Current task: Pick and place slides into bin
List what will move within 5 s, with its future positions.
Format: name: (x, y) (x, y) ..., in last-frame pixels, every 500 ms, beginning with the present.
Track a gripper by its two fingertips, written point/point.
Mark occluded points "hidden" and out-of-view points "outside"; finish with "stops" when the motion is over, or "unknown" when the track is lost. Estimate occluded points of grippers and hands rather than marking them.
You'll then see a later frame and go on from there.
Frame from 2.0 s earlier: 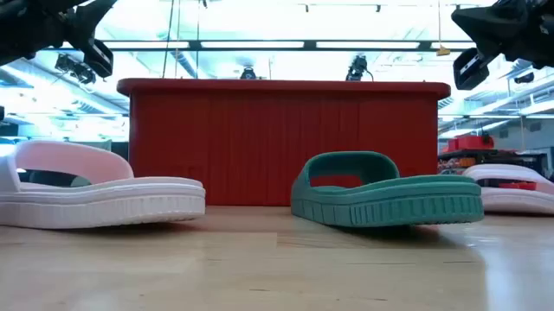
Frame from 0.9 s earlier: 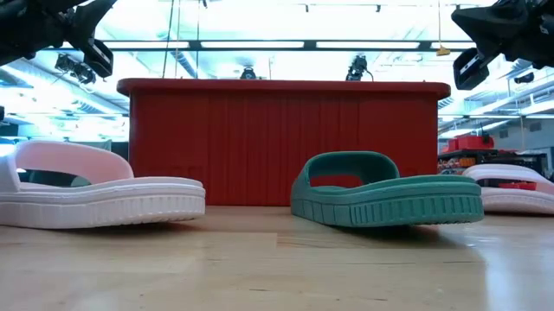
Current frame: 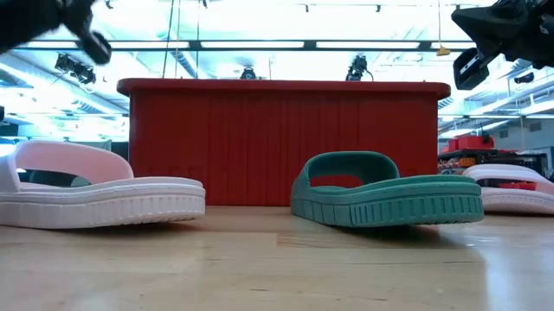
green slide sandal: (386, 192) (386, 192) (386, 192) (386, 192) (386, 192) (386, 192) (372, 191) (343, 132) (320, 45) hidden hidden
robot's right gripper: (452, 16)/(450, 17) (451, 18)/(449, 20) outside outside outside (350, 79)/(333, 86) (334, 162)/(323, 155) (328, 159)/(328, 159) outside outside (220, 108)/(220, 108)

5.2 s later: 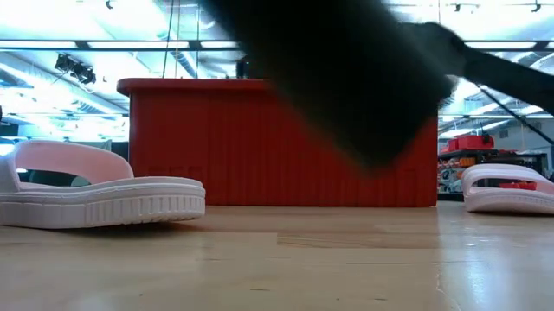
robot's left gripper: outside outside outside (89, 58)/(89, 57) (60, 112)/(60, 113) (51, 133)/(49, 136) (52, 154)/(41, 169) (52, 166)/(52, 167) (56, 142)/(56, 142) (7, 134)/outside outside
robot's right gripper: (216, 134)/(216, 134) (214, 146)/(218, 144) (222, 99)/(231, 99) outside outside outside outside outside outside outside outside

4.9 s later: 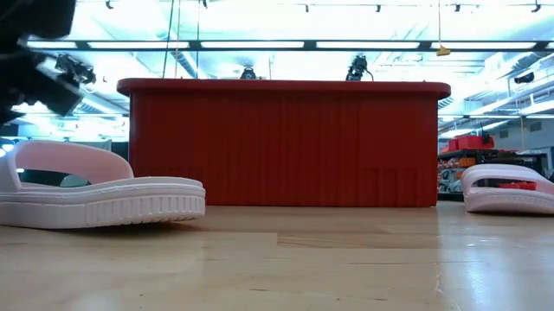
green slide sandal: (48, 182) (51, 181) (106, 134) (197, 56) (248, 37) (242, 79) hidden hidden hidden hidden hidden
pink slide sandal: (95, 189) (100, 190) (110, 191) (123, 191) (131, 192) stops
robot's left gripper: outside outside outside outside outside (252, 113)/(252, 113) (238, 153)/(238, 153) (234, 157)/(235, 159) (232, 151)/(241, 156) (243, 77)/(251, 78) outside
robot's right gripper: outside outside outside outside outside outside outside outside outside (333, 38)/(337, 40) (306, 115)/(306, 115)

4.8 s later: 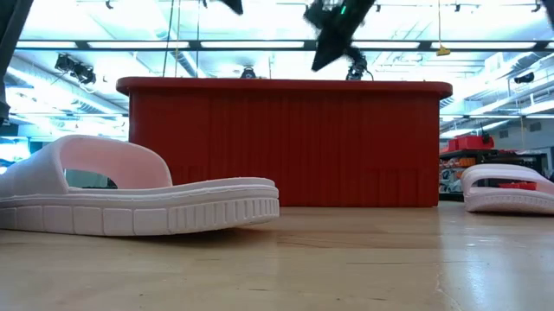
pink slide sandal: (131, 192) (131, 192) (131, 192) (131, 192) (131, 192) (131, 192) (131, 192) (131, 191) (117, 190) (75, 189) (79, 168)
robot's left gripper: (242, 15)/(243, 15) outside outside outside outside (194, 51)/(201, 34) (132, 100)/(142, 81) (118, 152)/(126, 142) (92, 159)/(100, 156) (67, 158)/(73, 159) (57, 152)/(57, 153)
robot's right gripper: (313, 72)/(313, 73) (285, 155)/(285, 155) (252, 155)/(252, 155) (276, 94)/(276, 94) outside outside outside outside outside outside outside

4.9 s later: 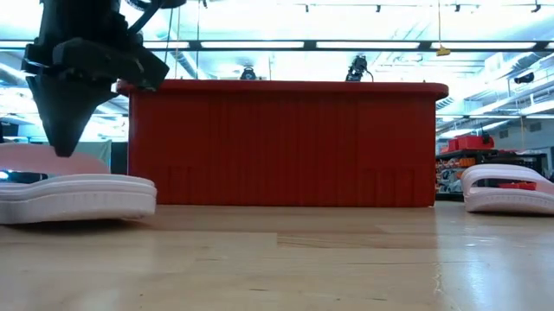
pink slide sandal: (68, 187) (120, 96) (209, 33) (288, 23) (317, 57) hidden hidden hidden hidden hidden hidden
robot's left gripper: (60, 153)/(64, 155) (91, 109)/(91, 109) outside outside (329, 83)/(329, 83) (341, 133)/(341, 133) (339, 140)/(340, 140) (335, 150)/(340, 150) (341, 130)/(351, 127) (340, 44)/(348, 38) outside

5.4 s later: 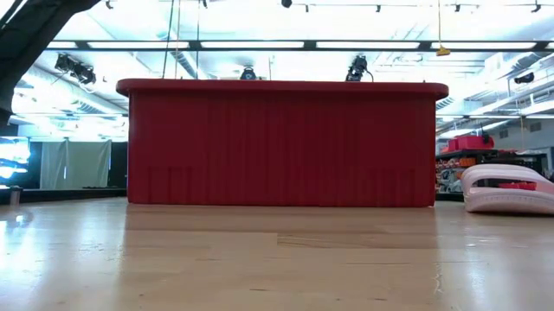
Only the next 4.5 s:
robot's right gripper: outside outside (505, 161)/(503, 156) (499, 165)/(496, 161) (515, 199)/(512, 188) (518, 192)/(518, 191) (531, 139)/(530, 139) (539, 150)/(529, 152) (533, 181)/(525, 178) (526, 214)/(524, 209)

